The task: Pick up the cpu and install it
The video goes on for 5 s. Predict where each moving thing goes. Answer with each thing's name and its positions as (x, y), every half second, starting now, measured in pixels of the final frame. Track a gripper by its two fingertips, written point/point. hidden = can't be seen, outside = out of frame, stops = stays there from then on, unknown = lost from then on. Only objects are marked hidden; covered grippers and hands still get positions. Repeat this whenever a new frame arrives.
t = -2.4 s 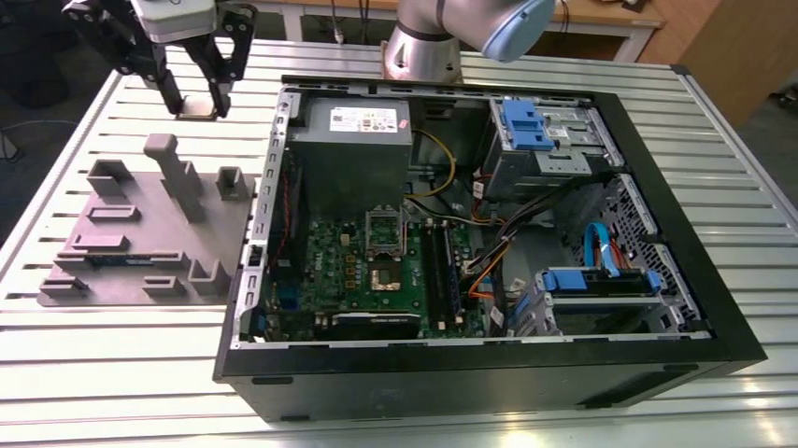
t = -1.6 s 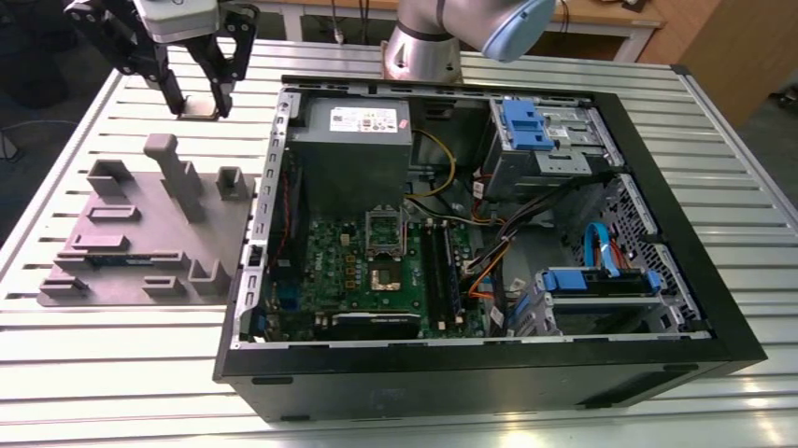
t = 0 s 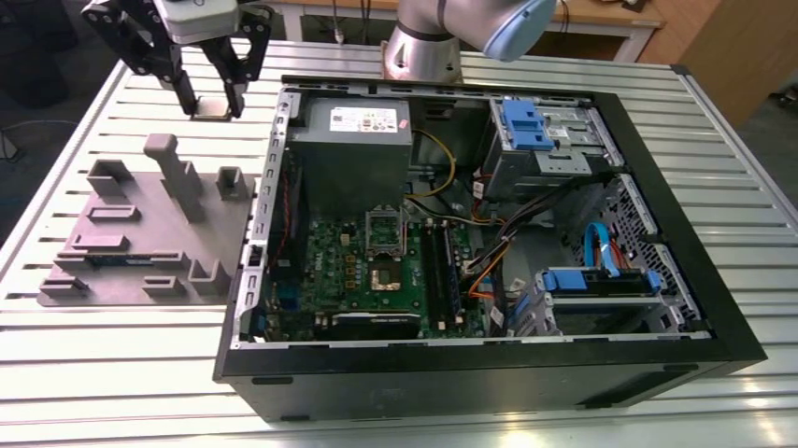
square silver CPU chip: (212, 108) (215, 108) (218, 108) (220, 108) (223, 108) (226, 108) (234, 108) (238, 108) (240, 108) stops
gripper: (241, 110)/(201, 108) (243, 110)/(203, 108) (246, 110)/(206, 108) (248, 111)/(209, 109) (251, 111)/(211, 109) (253, 111)/(214, 109) (259, 111)/(220, 109) (266, 111)/(226, 109) (268, 111)/(229, 109) stops

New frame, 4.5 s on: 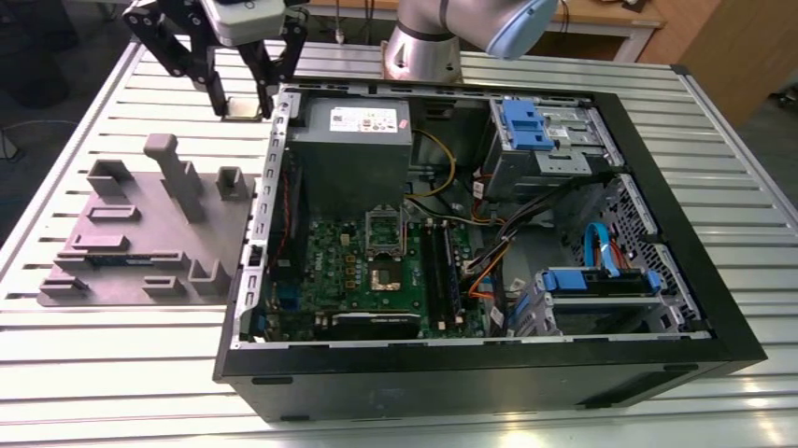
square silver CPU chip: (243, 108) (246, 108) (248, 109) (251, 109) (253, 109) (256, 109) (258, 109) (261, 109) (263, 109) stops
gripper: (271, 111)/(231, 109) (273, 111)/(234, 109) (275, 112)/(236, 110) (278, 112)/(239, 110) (280, 112)/(241, 110) (283, 112)/(244, 110) (285, 112)/(246, 110) (288, 112)/(249, 110) (290, 112)/(251, 110) stops

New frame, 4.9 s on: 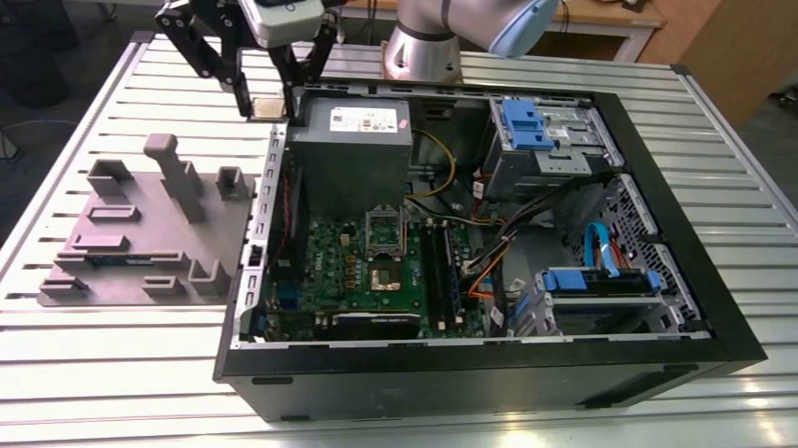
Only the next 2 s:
square silver CPU chip: (268, 109) (271, 109) (273, 109) (290, 111) (293, 111)
gripper: (294, 112)/(255, 110) (297, 112)/(258, 110) (299, 113)/(260, 111) (315, 113)/(277, 111) (319, 113)/(280, 111)

